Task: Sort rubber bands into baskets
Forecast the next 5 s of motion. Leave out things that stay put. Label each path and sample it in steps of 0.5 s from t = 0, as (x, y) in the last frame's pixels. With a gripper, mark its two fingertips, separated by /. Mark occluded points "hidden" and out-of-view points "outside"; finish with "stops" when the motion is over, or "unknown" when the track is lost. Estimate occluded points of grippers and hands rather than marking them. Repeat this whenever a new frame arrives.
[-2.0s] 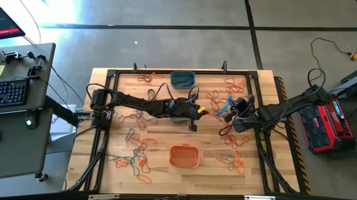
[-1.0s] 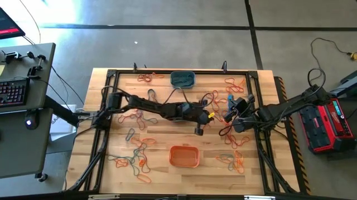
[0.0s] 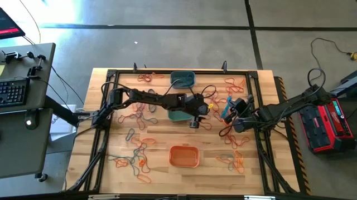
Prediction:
blue rubber band: (226, 108) (220, 104) (213, 99) (206, 94) (192, 82) (181, 78) stops
robot's left gripper: (206, 111)/(205, 117) (212, 112)/(212, 112) (200, 108)/(200, 108) (182, 101)/(182, 101) (176, 99)/(176, 99) stops
robot's right gripper: (227, 101)/(227, 101) (227, 101)/(227, 101) (218, 95)/(218, 95) (205, 87)/(205, 87) (190, 77)/(190, 77) (178, 70)/(178, 70) (179, 69)/(179, 69) (184, 75)/(186, 75) (180, 75)/(184, 73) (187, 69)/(188, 69) (184, 73)/(184, 73)

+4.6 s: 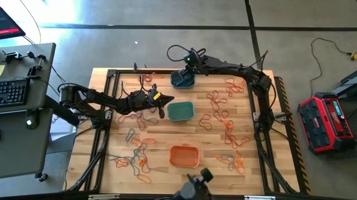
robot's right gripper: (188, 67)/(188, 67) (185, 75)/(185, 75) (188, 78)/(188, 78) (188, 81)/(188, 81) (192, 70)/(192, 70) (190, 75)/(190, 75) (187, 82)/(187, 82) (187, 80)/(187, 80) (192, 76)/(192, 76) (191, 78)/(191, 78) (181, 83)/(181, 83)

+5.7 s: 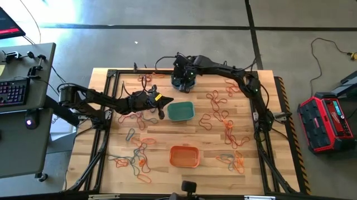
robot's left gripper: (173, 99)/(173, 99) (167, 101)/(167, 101) (159, 119)/(159, 120) (145, 127)/(146, 130) (132, 132)/(133, 134) (128, 134)/(129, 136) (129, 132)/(130, 134) (129, 132)/(131, 134) (128, 131)/(130, 133) (133, 131)/(133, 131) (148, 111)/(148, 111)
robot's right gripper: (182, 82)/(183, 82) (180, 85)/(180, 85) (190, 94)/(190, 94) (190, 99)/(190, 99) (190, 100)/(190, 100) (190, 101)/(190, 98) (190, 101)/(191, 99) (190, 101)/(191, 99) (190, 102)/(191, 99) (191, 102)/(191, 99) (192, 98)/(192, 96)

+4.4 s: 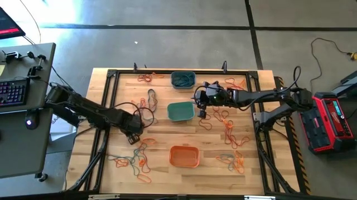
blue rubber band: hidden hidden (175, 83) (182, 79) stops
robot's left gripper: (132, 131)/(132, 131) (145, 115)/(145, 115) (168, 87)/(168, 87) (177, 77)/(177, 77) (176, 76)/(177, 78) (179, 74)/(181, 76) (184, 75)/(184, 76) (180, 79)/(180, 79) (177, 90)/(177, 90) (179, 98)/(179, 98) (179, 97)/(179, 97)
robot's right gripper: (190, 102)/(191, 99) (191, 99)/(192, 96) (192, 97)/(192, 97) (192, 97)/(192, 97) (194, 99)/(194, 99) (193, 96)/(193, 96) (193, 92)/(193, 92) (198, 100)/(198, 100) (207, 119)/(207, 119) (216, 137)/(217, 133) (227, 152)/(229, 148)

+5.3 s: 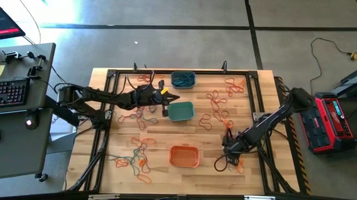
blue rubber band: (228, 161) (228, 161) (228, 161) hidden hidden hidden (187, 85) (178, 79) stops
robot's left gripper: (180, 97)/(180, 97) (180, 97)/(180, 97) (180, 97)/(180, 97) (180, 97)/(180, 97) (180, 95)/(180, 95) (174, 94)/(174, 94) (171, 89)/(171, 89) stops
robot's right gripper: (231, 155)/(233, 151) (234, 157)/(235, 153) (233, 158)/(234, 154) (232, 157)/(232, 157) (219, 134)/(219, 134) (202, 102)/(202, 102) (192, 78)/(192, 78) (183, 73)/(183, 73) (185, 74)/(185, 74) (185, 77)/(186, 77) (184, 77)/(186, 75)

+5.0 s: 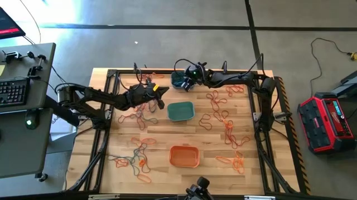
blue rubber band: (152, 101) (152, 101) (152, 101) (152, 101) (152, 101) (151, 96) (150, 91) (149, 86) (153, 92) (156, 96) (157, 93)
red rubber band: (153, 101) (153, 101) (153, 101) (153, 101) (153, 101) (152, 98) (151, 94) (149, 91) (151, 96) (153, 101) (156, 105)
robot's left gripper: (169, 88)/(169, 88) (165, 93)/(165, 93) (152, 89)/(153, 90) (146, 88)/(149, 90) (146, 90)/(149, 92) (148, 83)/(148, 83) (145, 74)/(145, 74) (149, 76)/(149, 76) (157, 92)/(157, 92) (159, 89)/(159, 89) (162, 84)/(162, 84)
robot's right gripper: (184, 77)/(186, 75) (185, 76)/(185, 76) (183, 80)/(184, 80) (183, 80)/(183, 80) (183, 80)/(184, 80) (183, 80)/(183, 80) (183, 80)/(183, 80) (182, 82)/(182, 82) (182, 84)/(182, 84) (173, 98)/(173, 96) (166, 102)/(166, 97)

